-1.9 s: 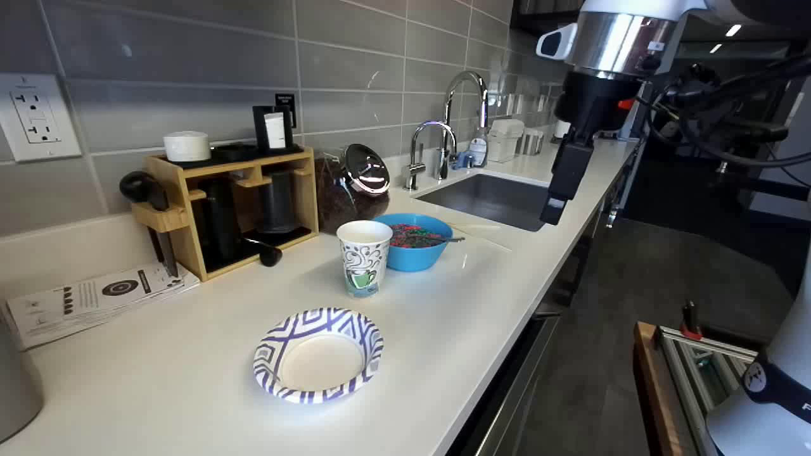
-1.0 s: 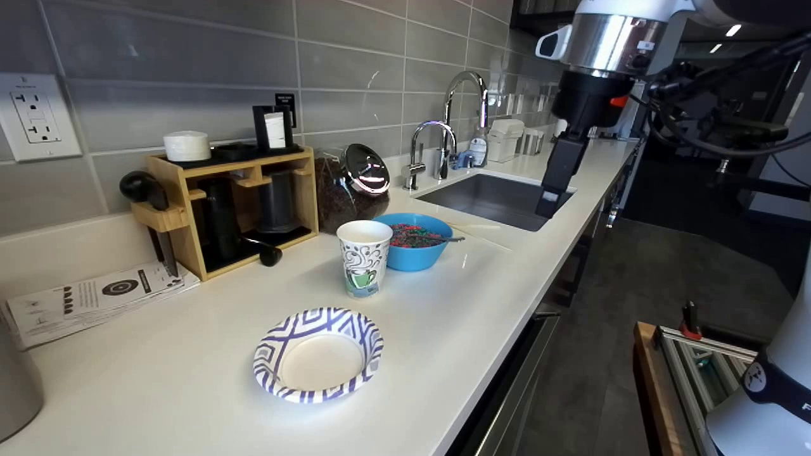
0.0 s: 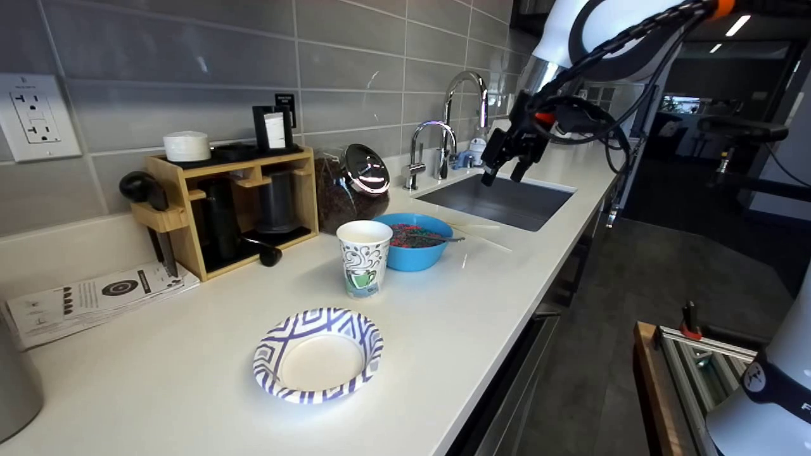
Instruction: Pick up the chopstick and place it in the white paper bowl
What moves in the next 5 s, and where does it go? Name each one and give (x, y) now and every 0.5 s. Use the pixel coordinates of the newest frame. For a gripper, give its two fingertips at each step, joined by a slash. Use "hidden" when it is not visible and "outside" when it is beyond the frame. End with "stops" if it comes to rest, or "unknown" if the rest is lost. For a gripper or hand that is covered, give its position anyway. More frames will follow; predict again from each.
light wooden chopstick: (479, 238) (479, 238) (479, 238) (479, 238) (477, 238) (473, 237) (479, 206) (510, 176) (526, 176) (522, 194) (512, 206)
gripper: (513, 181)/(487, 185) (504, 198)/(478, 205) (501, 213)/(477, 221) (492, 229)/(477, 235) (484, 237)/(475, 240) (475, 237)/(474, 238) (485, 208)/(483, 209) (518, 174)/(517, 175) (539, 173)/(540, 174) (537, 196)/(538, 197) (530, 204)/(531, 205)

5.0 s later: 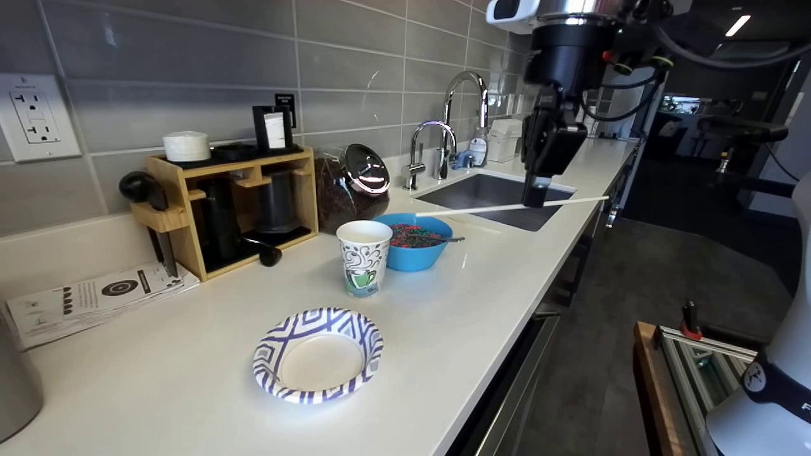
light wooden chopstick: (512, 206) (462, 283) (413, 310) (379, 325) (377, 325) (375, 328) (375, 334) (373, 335) (366, 334) stops
gripper: (530, 204)/(531, 205) (485, 275)/(486, 277) (434, 310)/(435, 313) (398, 313)/(398, 316) (396, 310)/(396, 312) (396, 318)/(397, 320) (396, 322)/(397, 324) (396, 323)/(397, 326) (393, 323)/(394, 326) (380, 322)/(380, 324) (381, 326)/(382, 328)

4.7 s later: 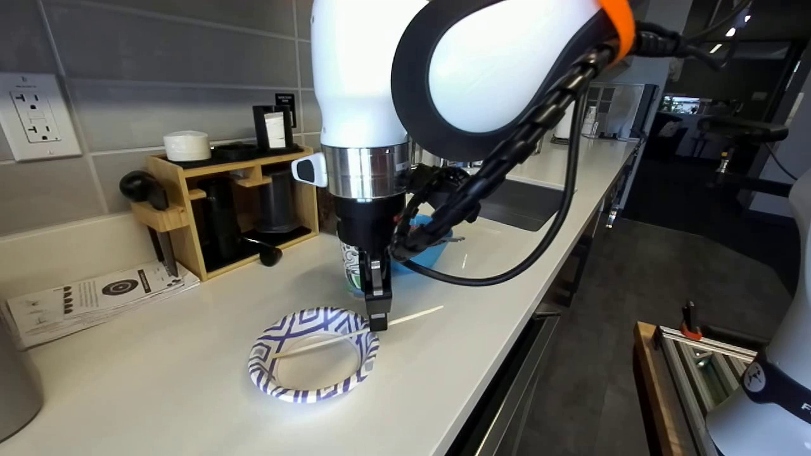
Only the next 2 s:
gripper: (378, 323)/(379, 326) (382, 326)/(383, 329) (380, 319)/(382, 336) (372, 299)/(375, 340) (393, 205)/(385, 240)

